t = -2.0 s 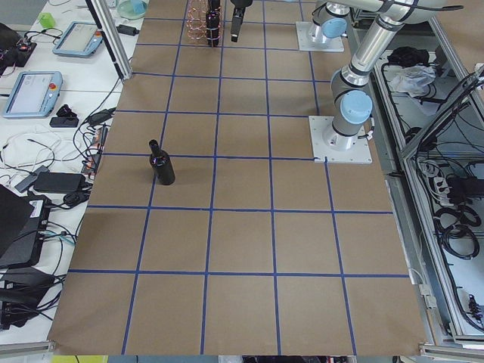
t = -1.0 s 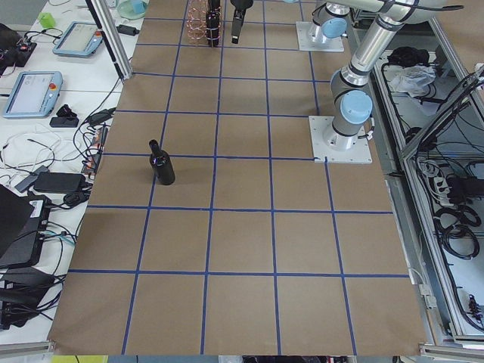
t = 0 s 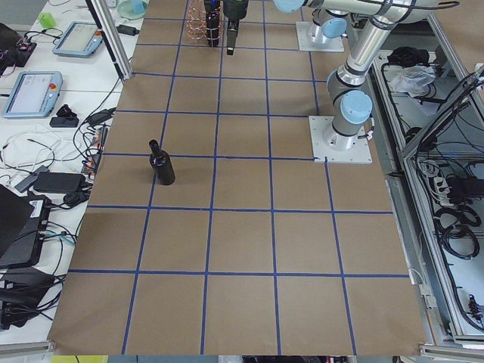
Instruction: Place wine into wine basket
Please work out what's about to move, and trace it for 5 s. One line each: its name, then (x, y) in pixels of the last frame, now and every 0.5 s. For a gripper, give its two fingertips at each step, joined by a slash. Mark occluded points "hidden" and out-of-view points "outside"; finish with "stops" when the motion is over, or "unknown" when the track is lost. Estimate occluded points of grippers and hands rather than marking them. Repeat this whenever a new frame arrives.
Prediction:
robot's left gripper: (230, 55)/(232, 39) (211, 90)/(211, 71) (185, 127)/(187, 106) (165, 153)/(169, 133) (157, 157)/(160, 136) (152, 155)/(155, 134) (150, 154)/(153, 134) (151, 157)/(154, 142) (152, 158)/(155, 143) (154, 156)/(156, 147) (154, 156)/(156, 148)

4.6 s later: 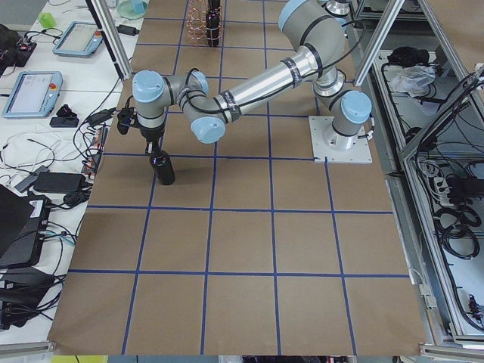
dark wine bottle: (162, 165) (162, 159) (163, 154) (171, 139) (186, 112) (200, 85) (207, 81) (214, 79) (219, 77) (221, 77) (223, 77)
robot's left gripper: (154, 156)/(156, 147) (155, 155)/(156, 148) (156, 152)/(158, 145) (161, 125)/(161, 118) (176, 95)/(176, 88) (198, 73)/(198, 68) (209, 67)/(209, 62) (213, 67)/(213, 61) (215, 64)/(216, 59) stops

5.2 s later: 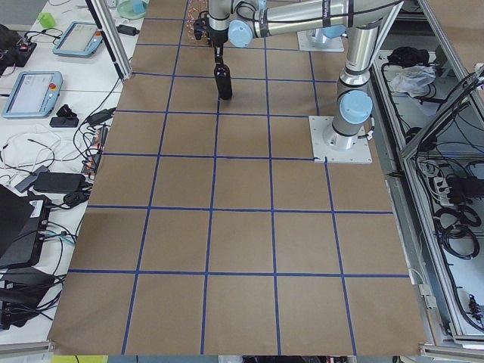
dark wine bottle: (223, 79) (225, 78) (226, 78) (225, 79) (225, 79) (225, 79) (226, 78) (226, 78) (227, 61) (233, 30) (239, 1)
robot's left gripper: (219, 66)/(219, 61) (221, 62)/(222, 47) (213, 46)/(213, 31) (206, 65)/(205, 48) (209, 90)/(210, 73) (214, 90)/(214, 73) (216, 88)/(217, 70) (217, 86)/(218, 68) stops
robot's right gripper: outside outside outside (216, 7)/outside (212, 44)/(216, 33) (217, 60)/(219, 47) (222, 63)/(223, 53) (224, 60)/(224, 56) (224, 44)/(224, 40) (229, 3)/outside outside

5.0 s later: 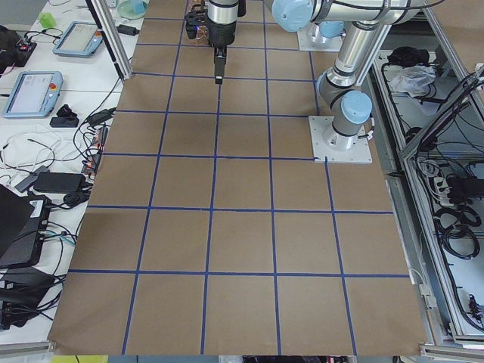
robot's left gripper: (218, 84)/(219, 67) (218, 73)/(219, 56) (221, 56)/(221, 40) (225, 51)/(224, 36) (227, 52)/(226, 36) stops

